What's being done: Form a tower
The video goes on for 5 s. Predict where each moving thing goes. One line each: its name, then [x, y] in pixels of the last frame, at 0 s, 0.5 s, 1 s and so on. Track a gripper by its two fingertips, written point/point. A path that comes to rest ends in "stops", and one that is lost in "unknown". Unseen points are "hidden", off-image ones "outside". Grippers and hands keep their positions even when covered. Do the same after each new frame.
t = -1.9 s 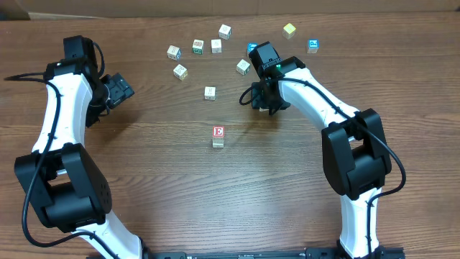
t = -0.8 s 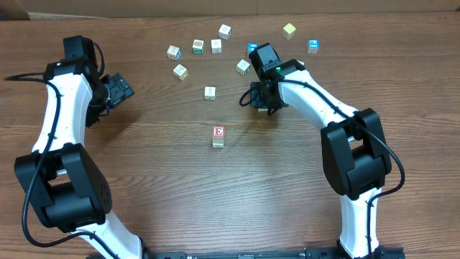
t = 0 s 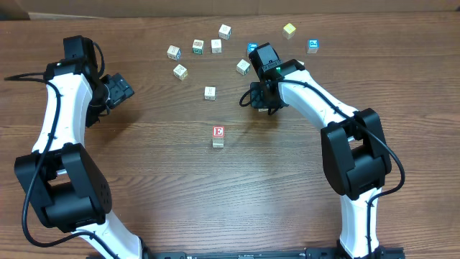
wooden block with green 7: [264, 106] [264, 106] [264, 106] [264, 106] [265, 107] [263, 108] [251, 111] [239, 114] [222, 123] [218, 127] [218, 128]
robot's right gripper: [259, 102]/[269, 102] [260, 104]/[270, 104] [259, 105]/[271, 105] [260, 105]/[270, 104] [260, 104]/[269, 103] [263, 98]/[270, 98] [261, 87]/[268, 88] [239, 110]/[246, 110] [219, 122]/[226, 122] [218, 128]/[225, 128] [217, 127]/[224, 127]

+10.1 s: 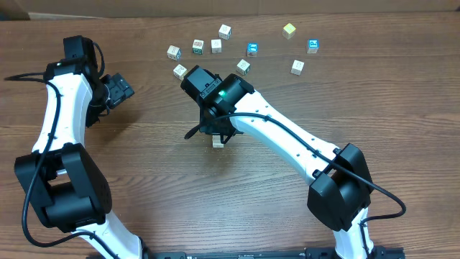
robot's right gripper: [218, 127]/[225, 128] [215, 127]/[229, 127] [217, 127]/[227, 127] [217, 127]/[226, 127] [216, 127]/[226, 127] [208, 127]/[232, 127] [200, 116]/[235, 116] [264, 78]/[297, 87] [305, 72]/[335, 87] [305, 71]/[335, 87] [300, 70]/[330, 86]

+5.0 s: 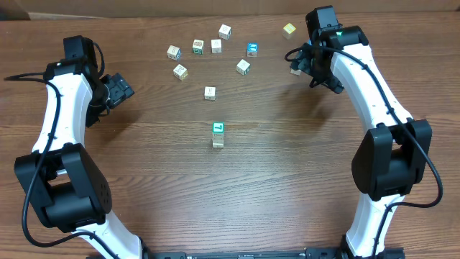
robot's right gripper: [300, 70]/[330, 86] [289, 31]/[326, 45] [247, 68]/[281, 76] [220, 86]/[253, 91] [210, 122]/[240, 126] [203, 123]/[231, 125] [202, 129]/[231, 130] [210, 131]/[234, 131] stops

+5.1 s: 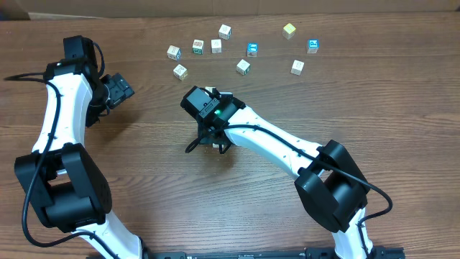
robot's right gripper: [210, 134]/[232, 134] [217, 136]/[227, 135] [217, 135]/[227, 135] [205, 135]/[238, 134] [206, 95]/[242, 96] [266, 110]/[267, 110] [246, 131]/[246, 131] [235, 137]/[235, 137] [230, 139]/[230, 139] [230, 138]/[230, 138] [230, 135]/[230, 135]

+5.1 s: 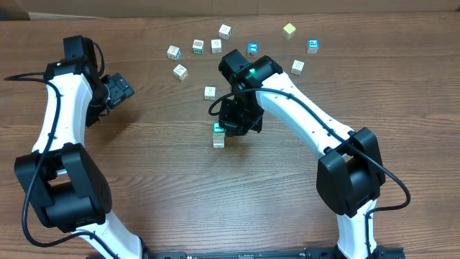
robot's left gripper: [99, 117]/[126, 96] [99, 117]/[126, 96] [99, 117]/[126, 96] [99, 117]/[126, 96] [99, 117]/[126, 96] [99, 117]/[126, 96] [99, 117]/[126, 96] [99, 117]/[126, 96] [89, 107]/[118, 84] [73, 93]/[107, 69] [105, 78]/[141, 63]
robot's right gripper: [230, 135]/[230, 135] [229, 135]/[229, 135] [230, 135]/[230, 135] [267, 109]/[276, 111] [299, 88]/[330, 100] stops

